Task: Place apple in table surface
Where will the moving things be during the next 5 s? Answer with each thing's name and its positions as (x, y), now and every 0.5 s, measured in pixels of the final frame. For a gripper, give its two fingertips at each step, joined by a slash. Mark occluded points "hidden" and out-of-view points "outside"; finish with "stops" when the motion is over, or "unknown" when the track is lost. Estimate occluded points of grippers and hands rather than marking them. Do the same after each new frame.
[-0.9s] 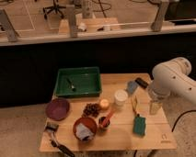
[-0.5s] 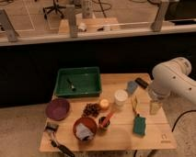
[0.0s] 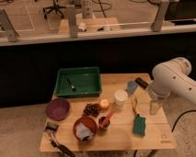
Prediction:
robot's right gripper: (152, 114)/(146, 92) (152, 115)/(146, 92) (139, 108)/(131, 86) (120, 101)/(111, 80) (121, 101)/(111, 80) (116, 103)/(107, 84) (111, 105)/(101, 87) (108, 107)/(98, 90) (109, 111)/(98, 94) (109, 113)/(99, 98) (109, 114)/(99, 98)

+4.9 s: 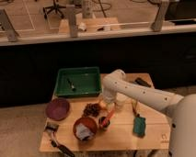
yellow-orange apple: (104, 104) (104, 104) (104, 102) (104, 99) (105, 95) (108, 87) (112, 80) (108, 88) (105, 95) (104, 102) (106, 106)
robot's right gripper: (109, 114)/(99, 98) (109, 114)/(99, 99) (106, 113)/(98, 99) (105, 110)/(99, 100) (107, 101)/(100, 91) (112, 90)/(106, 79) (114, 88)/(108, 77) (110, 94)/(104, 83) (107, 102)/(101, 92) (107, 109)/(100, 99) (108, 112)/(101, 103)

